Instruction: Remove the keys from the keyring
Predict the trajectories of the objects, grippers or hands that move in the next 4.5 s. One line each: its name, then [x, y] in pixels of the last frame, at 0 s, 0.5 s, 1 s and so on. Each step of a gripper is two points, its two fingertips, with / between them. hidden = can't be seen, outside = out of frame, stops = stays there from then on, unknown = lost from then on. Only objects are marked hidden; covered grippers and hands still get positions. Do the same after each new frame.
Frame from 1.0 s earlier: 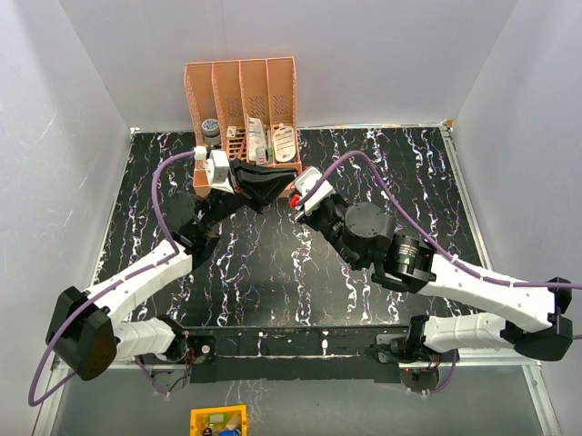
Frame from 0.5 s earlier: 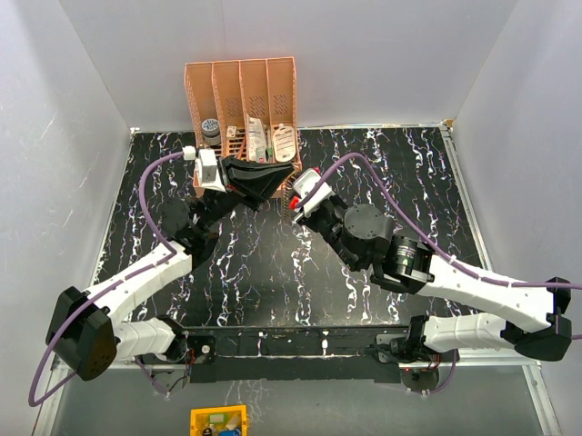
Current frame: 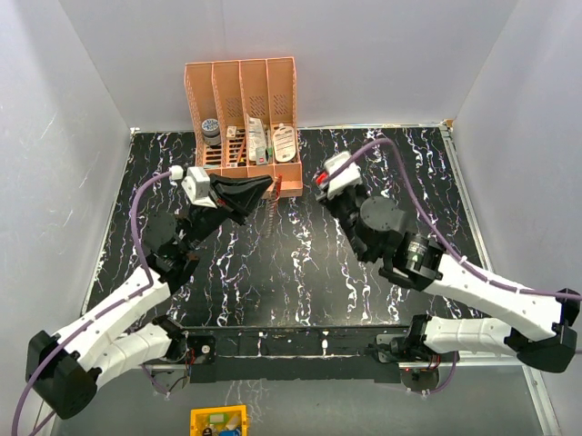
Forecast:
metal keyring holder with red handle: [274, 203] [262, 224] [261, 238] [259, 242] [259, 252] stops
robot's left gripper: [270, 176]/[272, 178] [258, 192]/[260, 193] [254, 218]/[256, 218] [258, 230]/[260, 231] [273, 219]/[274, 219] [270, 227]/[272, 227] [268, 214]/[276, 215] [251, 212]/[279, 214] [218, 199]/[250, 196] [190, 201]/[224, 191]
robot's right gripper: [330, 171]/[333, 169] [354, 161]/[357, 160] [350, 191]/[352, 190] [330, 221]/[332, 221] [322, 235]/[324, 235] [316, 233]/[318, 232] [315, 233]/[323, 232] [316, 224]/[328, 222] [334, 182]/[369, 179] [382, 175]/[421, 184]

